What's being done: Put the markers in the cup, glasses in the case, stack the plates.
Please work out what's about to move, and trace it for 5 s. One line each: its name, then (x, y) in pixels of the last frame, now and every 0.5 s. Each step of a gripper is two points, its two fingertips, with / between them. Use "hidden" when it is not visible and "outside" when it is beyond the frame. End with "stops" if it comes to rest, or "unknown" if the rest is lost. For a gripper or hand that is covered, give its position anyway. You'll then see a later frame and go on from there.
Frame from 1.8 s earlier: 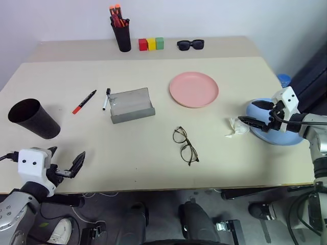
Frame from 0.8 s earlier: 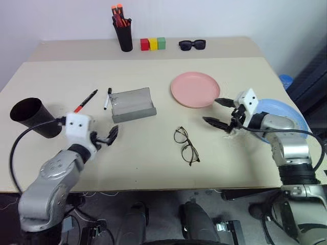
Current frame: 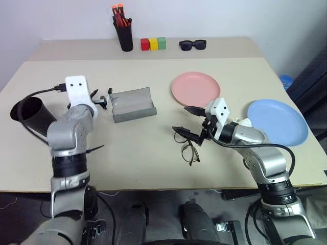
white marker with black cap: (107, 99) (107, 99) (107, 99) hidden hidden hidden (8, 97) (11, 96) hidden hidden hidden
left gripper: (77, 98)/(103, 96) (92, 98)/(107, 96) (100, 99)/(107, 99) (97, 92)/(101, 92) (43, 79)/(47, 79) (4, 92)/(7, 91) (10, 100)/(14, 99) (16, 105)/(20, 103) (27, 101)/(38, 99) (40, 96)/(61, 94) (59, 96)/(83, 94)
right gripper: (184, 108)/(172, 127) (180, 107)/(168, 128) (177, 107)/(166, 129) (176, 108)/(165, 130) (165, 101)/(155, 126) (150, 101)/(141, 128) (146, 101)/(138, 128) stops

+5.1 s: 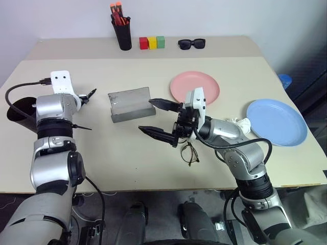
black marker with red cap: (84, 102) (84, 102) (91, 89) hidden (5, 100) (8, 92) hidden hidden hidden hidden hidden
gray glasses case: (132, 105) (132, 105) (132, 105) (134, 105) (134, 105) (134, 105) (134, 105) (134, 105) (131, 105) (132, 108) (136, 124)
left gripper: (67, 101)/(87, 100) (82, 101)/(86, 103) (89, 89)/(93, 89) (17, 73)/(20, 72) (1, 91)/(5, 90) (7, 92)/(10, 91) (2, 102)/(21, 91) (27, 76)/(57, 71) (107, 98)/(130, 103) (123, 114)/(134, 125) (128, 135)/(130, 140)
right gripper: (148, 101)/(138, 127) (151, 103)/(141, 128) (152, 103)/(141, 129) (154, 99)/(143, 124) (152, 95)/(141, 120) (151, 95)/(140, 120) (151, 95)/(140, 120) (151, 96)/(140, 122) (173, 103)/(164, 128) (190, 110)/(183, 135) (190, 117)/(183, 141)

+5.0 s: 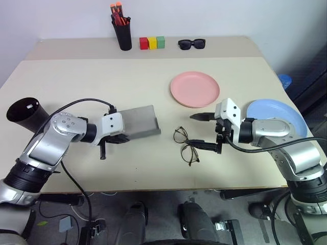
gray glasses case: (136, 124) (139, 136) (139, 136) (138, 136) (136, 138) (135, 138) (136, 141) (137, 142) (137, 142) (138, 147) (139, 150)
tortoiseshell eyeglasses: (186, 146) (186, 146) (186, 146) (187, 142) (171, 127) (145, 133) (134, 143) (137, 146) (137, 146) (139, 148) hidden
left gripper: (128, 135)/(130, 140) (130, 140)/(131, 156) (124, 145)/(129, 160) (122, 149)/(128, 165) (102, 127)/(113, 140) (87, 138)/(99, 150) (81, 150)/(93, 161) (88, 130)/(92, 134) (122, 115)/(124, 117) (131, 130)/(133, 132) (133, 125)/(134, 126)
right gripper: (190, 117)/(183, 141) (188, 135)/(179, 152) (191, 138)/(179, 149) (187, 138)/(183, 141) (170, 124)/(169, 126) (145, 130)/(143, 132) (135, 140)/(134, 143) (130, 122)/(130, 137) (156, 125)/(154, 146) (179, 124)/(174, 143) (190, 109)/(182, 124)

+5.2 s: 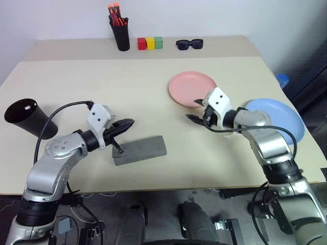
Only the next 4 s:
white marker with black cap: (36, 118) (39, 118) (42, 117) stops
pink plate: (193, 89) (221, 94) (255, 99) (277, 116) (280, 120) (283, 122) (289, 119) stops
crumpled white tissue: (239, 127) (239, 127) (240, 128) (240, 128) (241, 129) (246, 126) (270, 120) hidden hidden
left gripper: (133, 120)/(135, 121) (147, 126)/(148, 127) (165, 133)/(166, 135) (175, 136)/(176, 138) (171, 135)/(172, 137) (169, 135)/(170, 137) (173, 135)/(174, 137) (135, 126)/(137, 127) (105, 119)/(108, 120)
right gripper: (194, 101)/(185, 115) (218, 105)/(213, 116) (246, 115)/(244, 121) (259, 130)/(257, 135) (248, 127)/(246, 135) (247, 124)/(245, 129) (275, 114)/(269, 125) (253, 106)/(243, 120) (236, 100)/(222, 117)

